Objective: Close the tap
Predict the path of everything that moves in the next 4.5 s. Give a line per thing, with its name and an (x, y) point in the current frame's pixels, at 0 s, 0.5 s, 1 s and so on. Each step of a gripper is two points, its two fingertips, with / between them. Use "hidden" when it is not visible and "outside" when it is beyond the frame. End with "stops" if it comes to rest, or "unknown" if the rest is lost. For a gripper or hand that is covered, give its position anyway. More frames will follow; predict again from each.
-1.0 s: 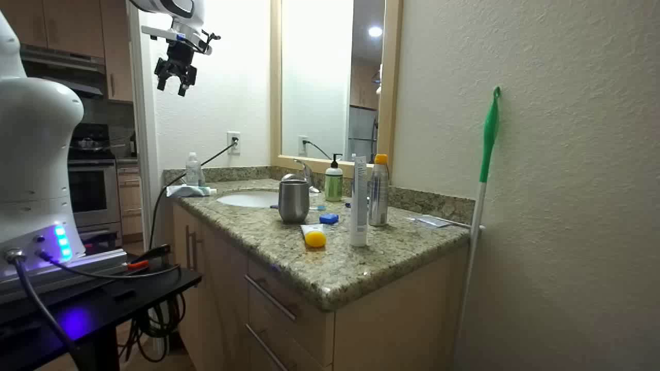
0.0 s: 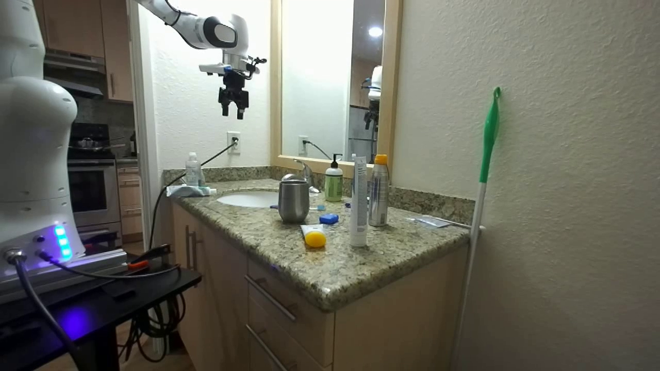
black robot gripper: (225, 115)/(240, 118) (269, 128)/(279, 133) (280, 133)/(289, 140) (291, 146)/(299, 155) (294, 150)/(302, 158) (296, 154)/(302, 162) (298, 156)/(304, 164) (299, 156)/(305, 164) (298, 159)/(302, 167) (295, 166)/(297, 174)

